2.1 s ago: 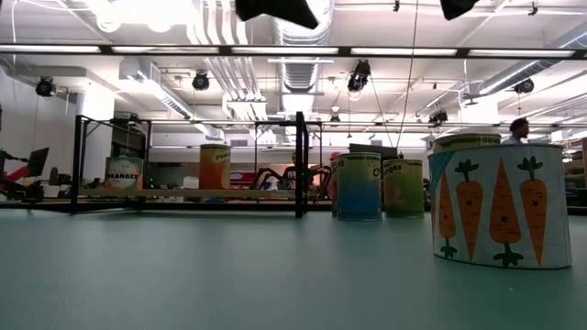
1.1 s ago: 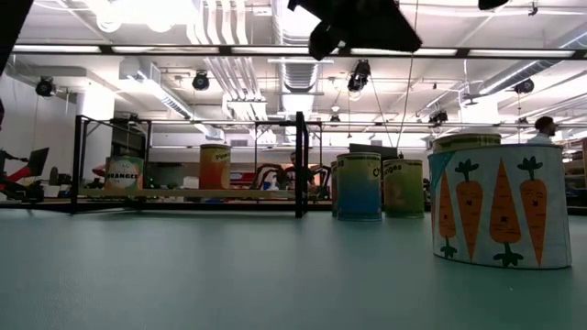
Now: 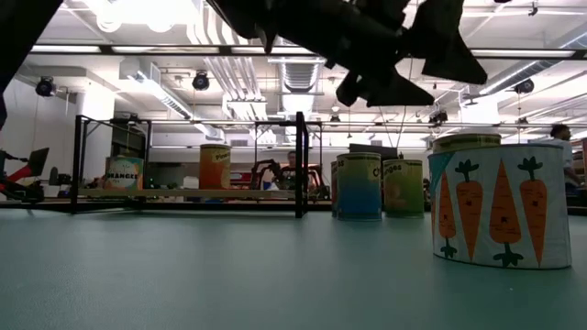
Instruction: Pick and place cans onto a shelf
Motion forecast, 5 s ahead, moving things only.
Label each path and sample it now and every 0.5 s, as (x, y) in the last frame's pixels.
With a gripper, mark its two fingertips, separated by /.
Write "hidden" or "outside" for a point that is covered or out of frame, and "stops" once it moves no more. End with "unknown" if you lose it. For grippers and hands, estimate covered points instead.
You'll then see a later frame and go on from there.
peaches can: (467, 183) (467, 183) (467, 183) (467, 183) (466, 183) (454, 108) (355, 91) (234, 89) (216, 139) (216, 159) (216, 159)
robot's left gripper: (433, 98)/(480, 78) (447, 127)/(495, 113) (449, 133)/(496, 120) (452, 148)/(499, 139) (451, 152)/(489, 146) (447, 84)/(483, 70) (355, 42)/(372, 31) (228, 71)/(248, 68) (209, 127)/(232, 127) (209, 141)/(233, 144) (209, 141)/(234, 144)

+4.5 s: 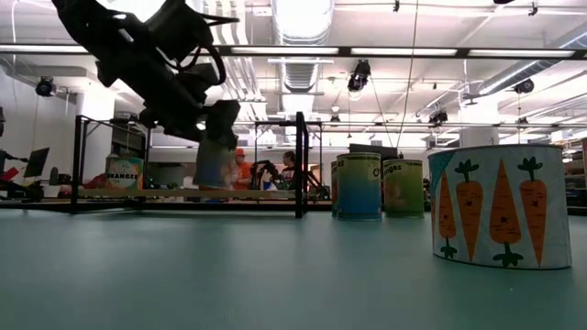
peaches can: (216, 159) (216, 159) (216, 159) (219, 160) (222, 160) (225, 160) (225, 160) (225, 160) (223, 160) (208, 161) (203, 164)
robot's left gripper: (209, 141)/(233, 144) (209, 141)/(234, 144) (209, 141)/(234, 143) (208, 140)/(236, 143) (221, 111)/(248, 115) (235, 83)/(257, 84) (236, 109)/(237, 109) (236, 125)/(236, 125) (221, 133)/(221, 133) (204, 137)/(204, 137) (225, 119)/(225, 119)

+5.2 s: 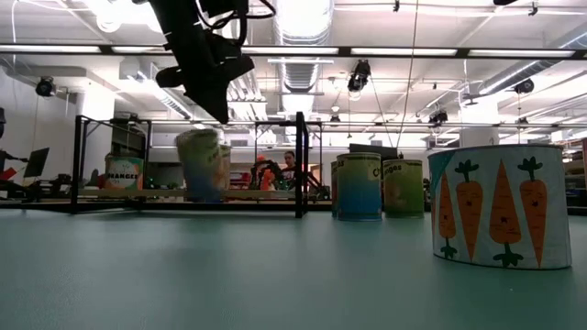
peaches can: (201, 166) (183, 187) (173, 195) (170, 195) (158, 180) (208, 140) (215, 135) (163, 155) (137, 161) (151, 169) (169, 180)
robot's left gripper: (225, 122)/(225, 122) (222, 133)/(222, 133) (171, 143)/(184, 140) (149, 180)/(187, 185) (144, 172)/(169, 180) (183, 106)/(196, 104) (220, 123)/(236, 108) (128, 152)/(144, 134) (128, 152)/(146, 133) (128, 150)/(147, 126) (170, 129)/(185, 99)

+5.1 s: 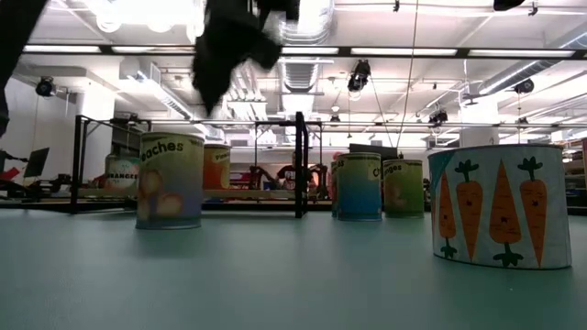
peaches can: (171, 181) (171, 181) (171, 181) (171, 181) (182, 166) (211, 129) (212, 132) (207, 144) (202, 156) (199, 161) (199, 163)
robot's left gripper: (210, 117)/(218, 101) (204, 79)/(212, 71) (171, 122)/(173, 126) (171, 136)/(176, 142) (169, 148)/(173, 153) (193, 113)/(207, 114) (195, 121)/(221, 123) (185, 131)/(209, 137) (189, 135)/(212, 141) (188, 138)/(213, 147) (187, 137)/(214, 146)

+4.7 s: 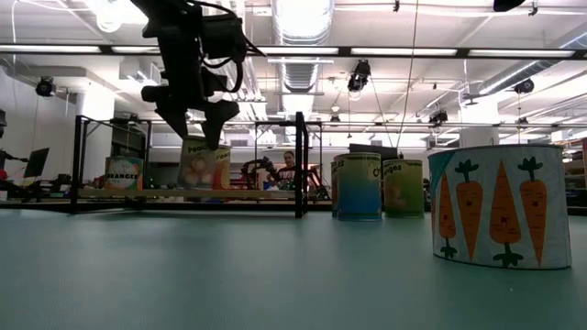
robot's left gripper: (187, 138)/(214, 147) (187, 136)/(213, 145) (213, 90)/(235, 94) (198, 106)/(202, 107) (200, 122)/(200, 122) (202, 141)/(202, 141) (204, 142)/(204, 142) (206, 142)/(206, 142) (210, 144)/(210, 144) (207, 141)/(207, 141) (216, 124)/(216, 124)

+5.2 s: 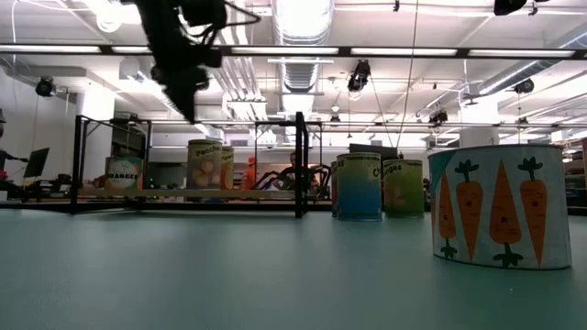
robot's left gripper: (191, 124)/(191, 124) (182, 136)/(182, 136) (184, 136)/(184, 136) (191, 139)/(191, 139) (194, 135)/(194, 135) (243, 19)/(243, 19) outside stops
robot's right gripper: outside outside outside outside outside outside (397, 23)/(397, 24) (331, 30)/(332, 30) (303, 105)/(304, 105) (291, 95)/(291, 95) (334, 120)/(334, 120)

